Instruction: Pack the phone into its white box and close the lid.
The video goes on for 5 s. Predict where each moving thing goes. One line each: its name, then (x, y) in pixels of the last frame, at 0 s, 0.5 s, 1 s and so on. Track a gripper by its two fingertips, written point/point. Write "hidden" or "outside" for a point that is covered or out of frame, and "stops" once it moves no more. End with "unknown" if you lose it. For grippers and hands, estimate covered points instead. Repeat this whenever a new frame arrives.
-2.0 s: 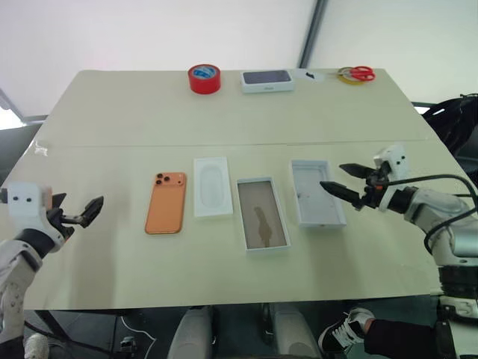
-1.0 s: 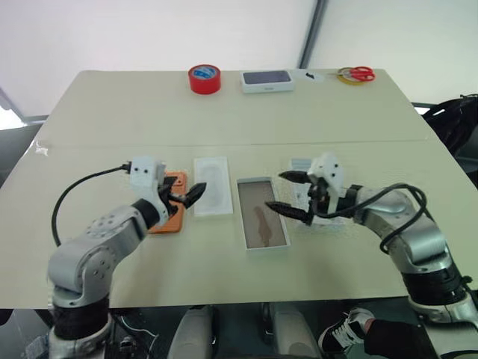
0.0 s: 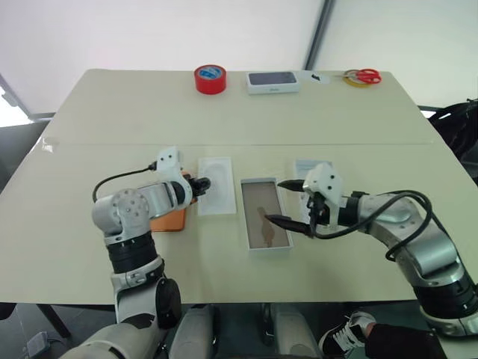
white insert tray: (217, 186) (217, 183) (207, 171) (204, 161) (223, 171) (228, 185) (230, 192) (233, 197) stops
white box base: (266, 214) (266, 214) (258, 209) (245, 198) (235, 196) stops
left gripper: (210, 181)/(205, 188) (209, 183)/(207, 186) (196, 169)/(194, 172) (191, 159)/(190, 164) (211, 168)/(210, 177) (209, 175)/(201, 179) (203, 176)/(184, 172) (195, 194)/(171, 181) (192, 220)/(170, 205) (183, 217)/(163, 209) (163, 198)/(154, 207)
right gripper: (264, 216)/(277, 184) (269, 256)/(269, 229) (258, 247)/(259, 237) (257, 223)/(260, 211) (270, 204)/(275, 182) (267, 194)/(271, 180) (261, 183)/(264, 176) (242, 178)/(243, 176) (226, 182)/(227, 179) (217, 185)/(219, 182) (183, 197)/(185, 194)

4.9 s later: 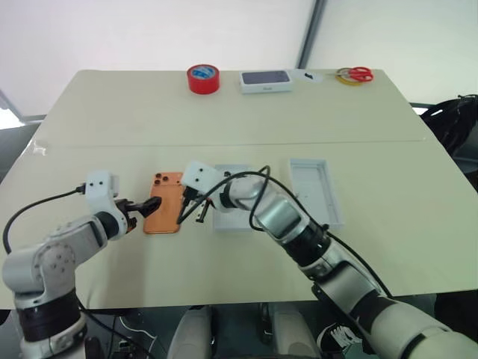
orange phone: (166, 203) (170, 202) (174, 202) (173, 200) (173, 200) (198, 191) (230, 187) (239, 192) (238, 195) stops
left gripper: (161, 198)/(153, 207) (172, 198)/(159, 208) (182, 197)/(166, 209) (183, 202)/(169, 212) (178, 201)/(171, 208) (199, 192)/(194, 197) (230, 188)/(226, 192) (241, 190)/(236, 195) (240, 186)/(232, 193) (196, 190)/(191, 194) (211, 198)/(209, 202)
right gripper: (183, 196)/(184, 193) (183, 200)/(185, 197) (184, 205)/(185, 202) (184, 208)/(185, 205) (186, 209)/(188, 206) (216, 198)/(217, 195) (260, 182)/(261, 180) (274, 181)/(275, 178) (272, 180)/(273, 178) (266, 183)/(267, 180) (258, 190)/(260, 187)

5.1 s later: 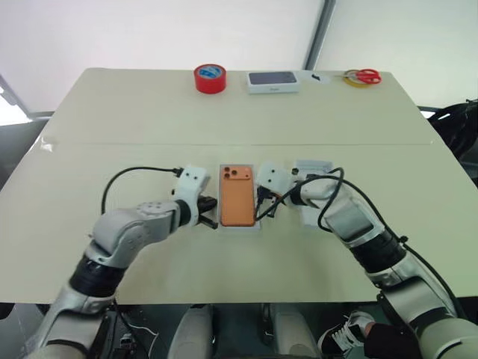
orange phone: (238, 196) (263, 197) (308, 214) (311, 215) (308, 217) stops
white box base: (239, 197) (264, 198) (308, 215) (314, 218) (310, 219) (309, 220) (309, 220) (305, 219) stops
white box lid with phone picture: (321, 194) (324, 196) (353, 203) (353, 203) (350, 202) (352, 202) (357, 201) (349, 175) (292, 162) (268, 188) (285, 197)
left gripper: (217, 200)/(216, 203) (243, 200)/(241, 203) (285, 216)/(284, 218) (290, 221)/(288, 224) (287, 221)/(285, 223) (267, 217)/(266, 219) (270, 219)/(269, 222) (260, 212)/(258, 214) (231, 185)/(230, 187) (243, 183)/(242, 185) (281, 193)/(279, 195)
right gripper: (257, 191)/(258, 188) (281, 197)/(282, 194) (326, 214)/(327, 211) (328, 212)/(329, 209) (326, 216)/(328, 213) (331, 216)/(333, 214) (333, 207)/(336, 208) (330, 178)/(332, 180) (283, 159)/(285, 161) (260, 181)/(262, 184) (293, 175)/(296, 177)

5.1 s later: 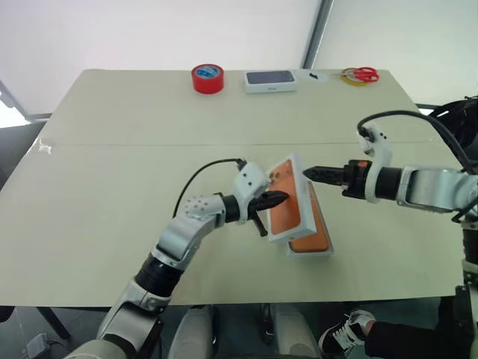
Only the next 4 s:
white box lid with phone picture: (290, 198) (285, 207) (293, 206) (300, 208) (305, 212) (309, 217) (308, 217) stops
left gripper: (289, 195)/(288, 197) (276, 178)/(274, 180) (268, 194)/(266, 196) (274, 207)/(273, 210) (279, 212)/(278, 214) (284, 216)/(282, 218) (282, 213)/(281, 215) (285, 196)/(283, 199) (264, 180)/(262, 182)
right gripper: (302, 172)/(305, 174) (329, 191)/(338, 199) (325, 195)/(329, 197) (323, 197)/(326, 194) (327, 205)/(329, 202) (331, 212)/(332, 209) (332, 219)/(334, 217) (325, 226)/(327, 224) (324, 191)/(326, 189)

